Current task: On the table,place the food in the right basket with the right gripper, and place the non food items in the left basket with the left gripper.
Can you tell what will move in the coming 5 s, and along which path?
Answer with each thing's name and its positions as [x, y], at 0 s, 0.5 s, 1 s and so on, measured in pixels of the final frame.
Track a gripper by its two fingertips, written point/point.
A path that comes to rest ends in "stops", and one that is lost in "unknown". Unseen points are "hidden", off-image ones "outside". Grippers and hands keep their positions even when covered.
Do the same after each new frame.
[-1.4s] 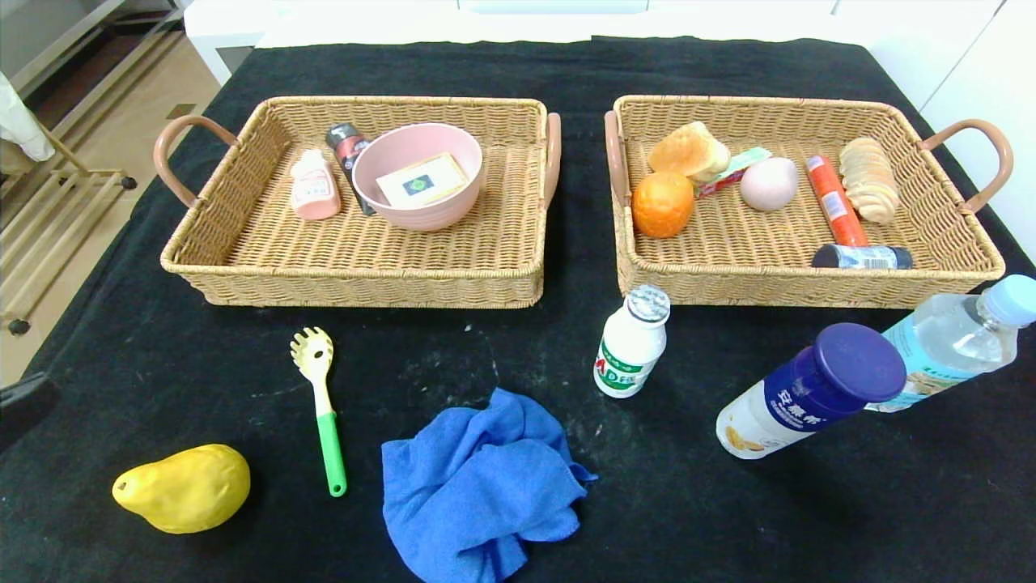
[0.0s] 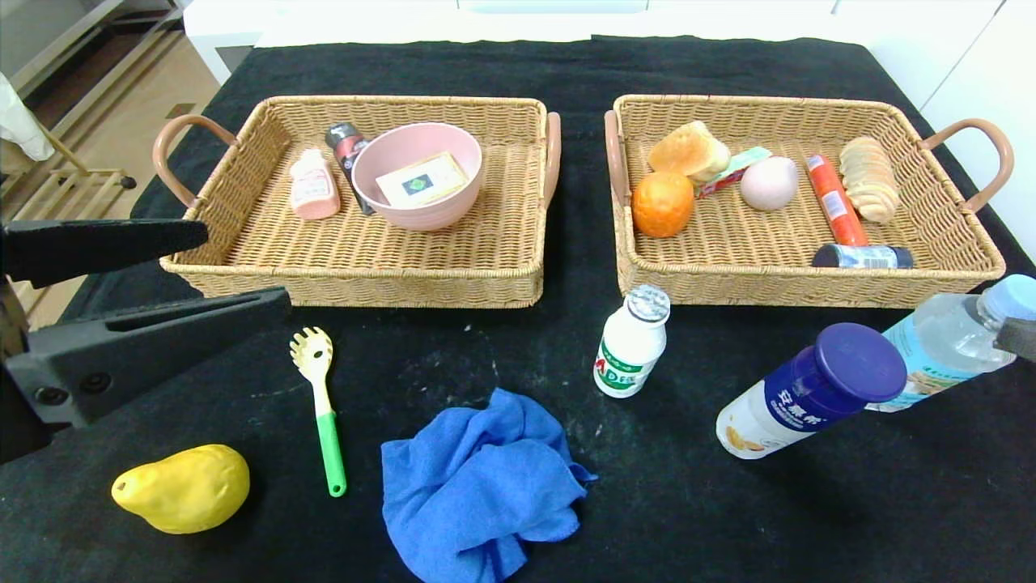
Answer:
left gripper: [207, 233]/[288, 298] [208, 224]/[290, 289] [221, 230]/[301, 300] [230, 237]/[308, 310] [231, 238]/[309, 311] [231, 240]/[309, 312] [230, 240]/[308, 314] [229, 240]/[306, 314] [225, 236]/[300, 312] stops
right gripper: [995, 334]/[1034, 279] [940, 373]/[992, 311] [901, 428]/[954, 351] [861, 453]/[922, 373] [815, 458]/[891, 381] [769, 463]/[860, 390] [740, 428]/[844, 365] [731, 395]/[842, 347] [727, 384]/[833, 341] [749, 377]/[821, 347] [753, 374]/[821, 345]

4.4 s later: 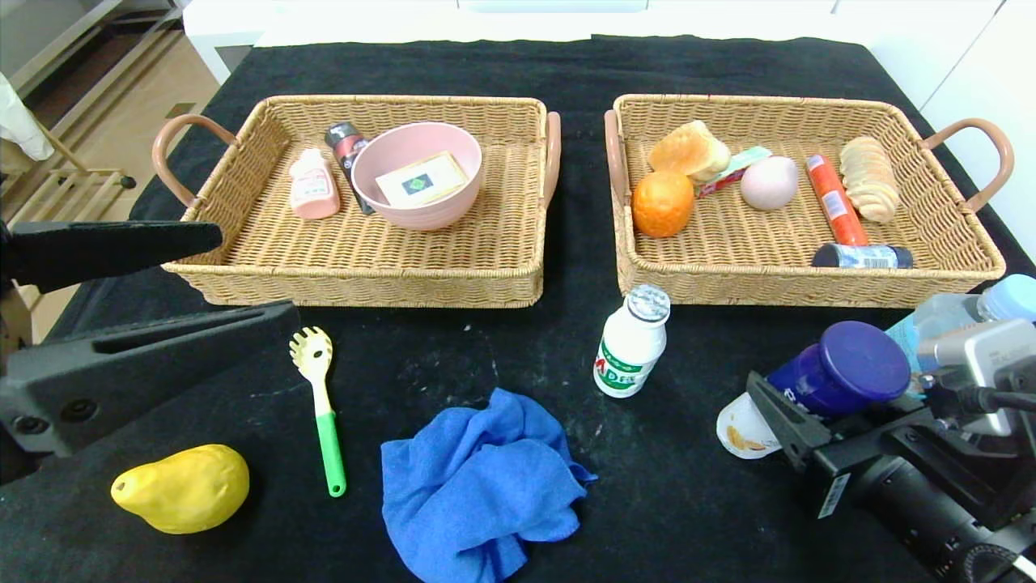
white yogurt bottle with purple cap: [813, 390] [816, 390] [825, 374] [869, 310] [914, 214] [940, 117] [953, 87] [977, 99] [983, 133] [974, 157] [969, 174]
right gripper: [748, 377]/[821, 347] [752, 376]/[821, 347] [756, 363]/[825, 334] [789, 302]/[865, 273] [851, 190]/[930, 166] [920, 62]/[996, 47] [937, 32]/[1004, 23] [962, 56]/[1023, 50] [967, 96]/[1022, 87] [947, 132]/[1003, 121] [941, 149]/[997, 135]

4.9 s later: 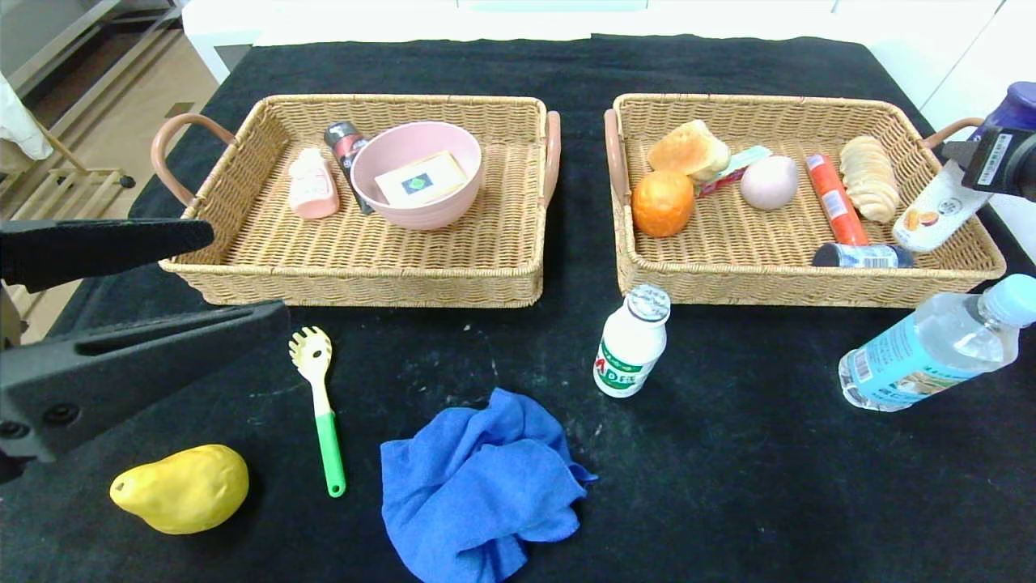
white yogurt bottle with purple cap: [970, 172] [962, 190] stops
right gripper: [942, 149]/[997, 134] [930, 149]/[997, 136] [943, 137]/[1010, 122] [957, 124]/[1024, 107] [972, 119]/[1034, 98] [988, 164]/[1034, 132] [971, 198]/[1032, 166] [955, 233]/[1029, 200] [938, 267]/[1024, 235] [918, 305]/[1005, 270] [901, 318]/[991, 283]

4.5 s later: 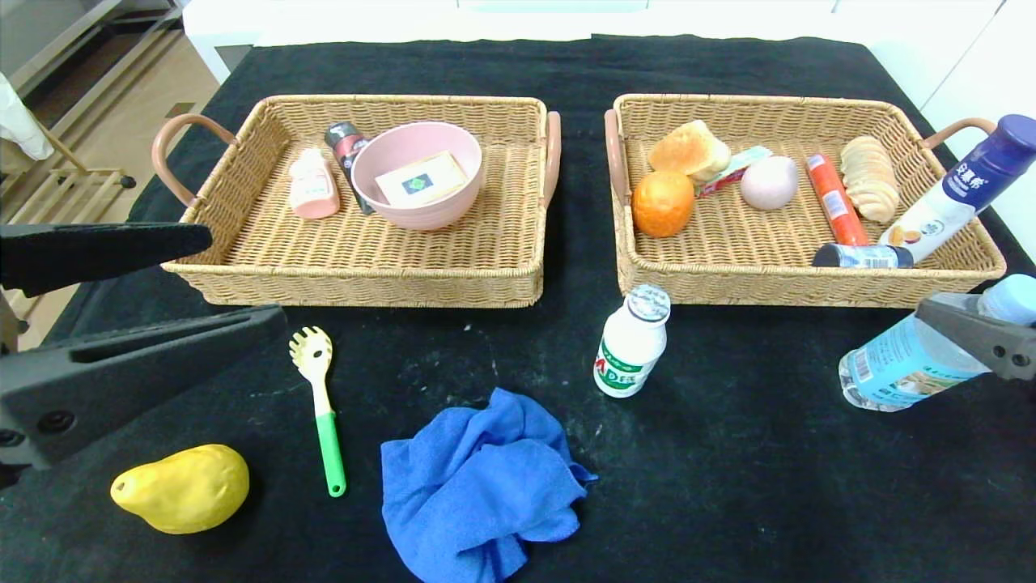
clear water bottle with blue label: [939, 347] [939, 347] [939, 347] [939, 347] [939, 347] [939, 346] [946, 343] [953, 339] [958, 269] [962, 194] [960, 120]
right gripper: [916, 308]/[1004, 272] [900, 319]/[990, 284] [883, 330]/[976, 296] [868, 340]/[963, 308] [879, 338]/[957, 311] [889, 337]/[952, 314] [895, 333]/[960, 309] [901, 329]/[968, 305] [909, 259]/[975, 236] [917, 183]/[983, 164] [919, 107]/[984, 89]

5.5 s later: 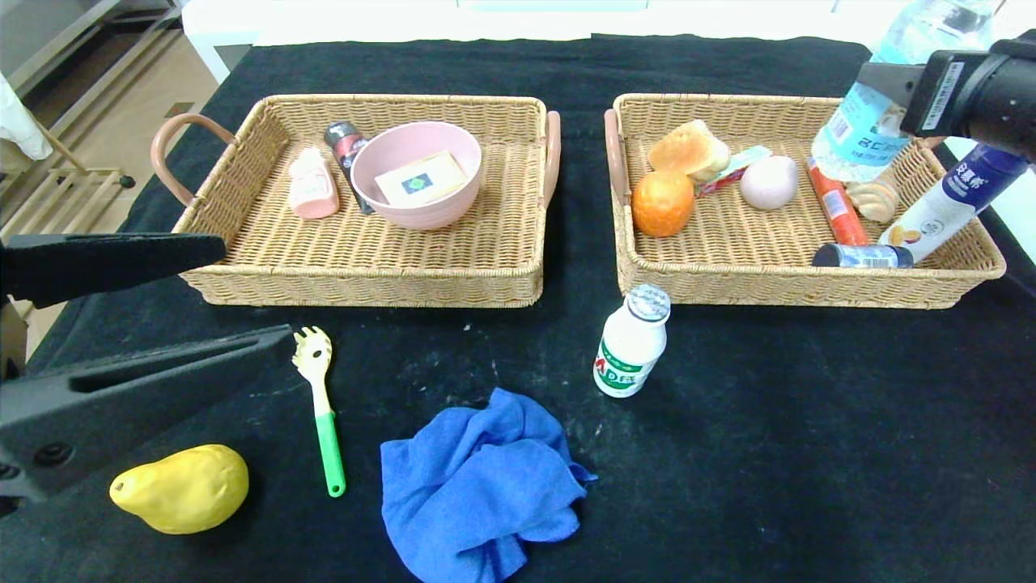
clear water bottle with blue label: [900, 81] [838, 72] [790, 82] [779, 87] [759, 122] [759, 131] [759, 140] [754, 177] [749, 209] stops
golden bread roll: [688, 152] [688, 152] [688, 152] [688, 152] [684, 152] [682, 151] [679, 151] [668, 154] [657, 157] stops
right gripper: [858, 73]/[921, 58] [800, 65]/[859, 49] [753, 77]/[810, 59] [738, 86]/[795, 66] [733, 83]/[798, 55] [751, 74]/[816, 48] [768, 65]/[834, 42] [789, 53]/[858, 31] [803, 55]/[876, 33] [795, 87]/[870, 68] [771, 130]/[846, 106]

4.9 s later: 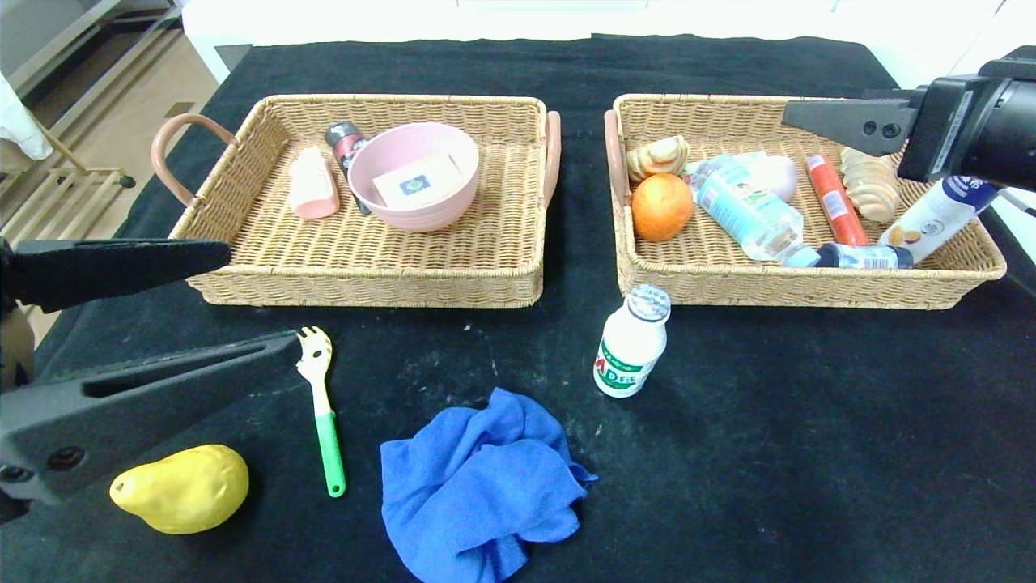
left gripper: [230, 253]/[301, 342] [229, 253]/[298, 342] [225, 250]/[295, 339] [224, 249]/[293, 338] [223, 249]/[292, 338] [221, 247]/[291, 337] [218, 246]/[288, 337] stops
right gripper: [782, 113]/[856, 94] [741, 175]/[816, 140] [714, 250]/[784, 189] [688, 316]/[754, 238] [655, 373]/[720, 288] [622, 415]/[686, 328] [602, 403]/[663, 321] [585, 390]/[648, 314] [568, 378]/[633, 307] [569, 364]/[621, 313] [575, 356]/[617, 318]

